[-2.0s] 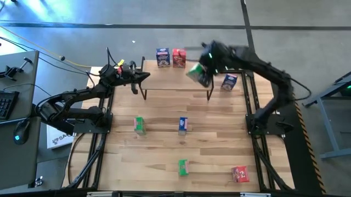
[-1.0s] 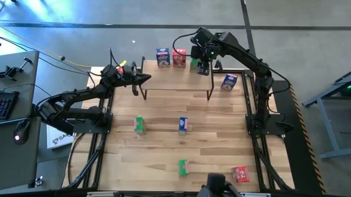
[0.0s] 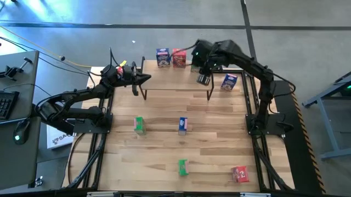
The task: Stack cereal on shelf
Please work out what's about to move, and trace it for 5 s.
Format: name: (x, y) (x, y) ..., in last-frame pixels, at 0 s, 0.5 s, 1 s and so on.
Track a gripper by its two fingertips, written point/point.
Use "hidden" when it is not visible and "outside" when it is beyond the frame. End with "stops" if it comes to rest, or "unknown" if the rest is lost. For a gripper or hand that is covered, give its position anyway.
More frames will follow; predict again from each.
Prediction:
robot's left gripper: (151, 76)/(151, 76) (152, 77)/(152, 77) (151, 77)/(151, 77) (151, 77)/(151, 77) (151, 77)/(151, 77) (151, 77)/(151, 77) (154, 81)/(154, 81) (160, 88)/(160, 88) (156, 82)/(156, 82) (157, 94)/(157, 94) (158, 101)/(158, 101)
robot's right gripper: (202, 72)/(203, 69) (199, 78)/(199, 77) (199, 71)/(199, 71) (195, 70)/(195, 70) (193, 68)/(193, 68) (194, 73)/(194, 73) (188, 82)/(188, 82) (191, 92)/(191, 92) (190, 97)/(190, 97) (190, 97)/(190, 97) (190, 100)/(190, 100)

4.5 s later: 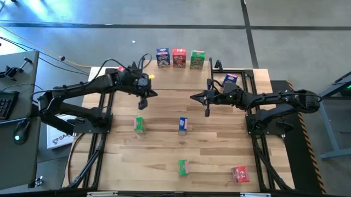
robot's left gripper: (157, 95)/(157, 95) (157, 101)/(157, 101) (127, 74)/(127, 74) (127, 65)/(127, 65) (130, 65)/(130, 70) (129, 67)/(128, 74) (128, 66)/(127, 74) (129, 67)/(129, 74) (128, 68)/(127, 75) (123, 68)/(126, 71) (122, 63)/(122, 63)
robot's right gripper: (190, 97)/(190, 97) (190, 101)/(190, 101) (189, 105)/(189, 105) stops

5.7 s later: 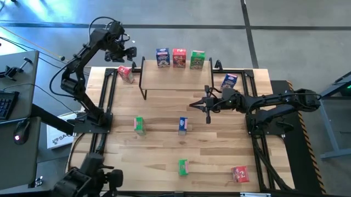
robot's left gripper: (125, 62)/(132, 61) (119, 65)/(127, 64) (122, 65)/(128, 66) (123, 66)/(125, 71) (124, 71)/(124, 71) (127, 71)/(127, 75) (125, 67)/(125, 75) (125, 67)/(124, 76) (124, 68)/(124, 74) (125, 70)/(125, 72) (125, 74)/(125, 74)

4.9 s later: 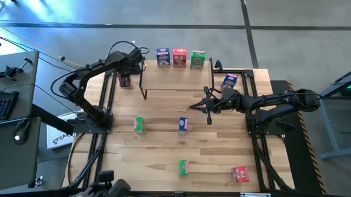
red cereal box: (124, 78) (118, 81) (116, 73) (135, 64) (162, 73) (168, 75) (170, 76) (170, 76) (170, 76) (172, 77) (175, 77)
robot's left gripper: (125, 73)/(125, 73) (118, 77)/(118, 77) (106, 72)/(106, 72) (126, 59)/(126, 59) (162, 66)/(162, 66) (168, 68)/(168, 68) (170, 67)/(171, 69) (170, 66)/(172, 70) (157, 81)/(157, 81) (161, 75)/(161, 75) (169, 76)/(169, 76)
robot's right gripper: (190, 107)/(190, 107) (190, 107)/(190, 107) (190, 107)/(190, 107) (190, 107)/(190, 107) (190, 107)/(190, 107) (190, 107)/(190, 107) (190, 107)/(190, 107) (190, 107)/(190, 107) (189, 106)/(189, 106) (178, 99)/(178, 99) (172, 89)/(172, 89)

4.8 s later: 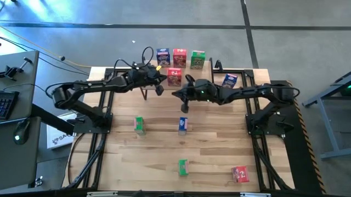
red cereal box: (174, 77) (176, 77) (179, 74) (180, 72) (180, 69) (181, 69) (181, 69) (182, 69) (181, 68) stops
robot's left gripper: (168, 77)/(168, 77) (170, 74)/(170, 74) (171, 74)/(171, 74) (167, 73)/(167, 73) (169, 79)/(169, 79) (169, 82)/(169, 82) (168, 80)/(168, 80) (171, 81)/(171, 81) (177, 77)/(177, 77) (173, 71)/(173, 71) (174, 71)/(174, 71)
robot's right gripper: (172, 93)/(172, 93) (174, 84)/(174, 84) (176, 79)/(176, 79) (179, 78)/(179, 78) (182, 75)/(182, 75) (181, 75)/(181, 75) (180, 72)/(180, 72) (187, 76)/(187, 76) (188, 71)/(188, 71) (187, 72)/(187, 72) (186, 68)/(186, 68)

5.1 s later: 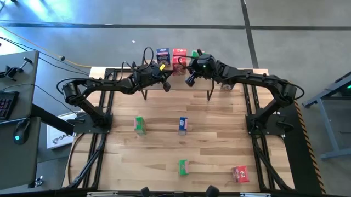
blue cereal box: (229, 82) (229, 82) (229, 82) (229, 82) (229, 82) (229, 82) (229, 82) (229, 82) (229, 81) (232, 77) (233, 74)
robot's left gripper: (174, 71)/(174, 71) (174, 76)/(174, 76) (167, 82)/(167, 82) stops
robot's right gripper: (187, 68)/(187, 68) (187, 71)/(187, 71) (222, 84)/(223, 82) (228, 83)/(232, 75) (230, 81)/(234, 73) (230, 82)/(234, 75) (230, 82)/(234, 76) (230, 83)/(233, 76) (230, 86)/(233, 81) (231, 82)/(234, 78) (233, 74)/(237, 70)

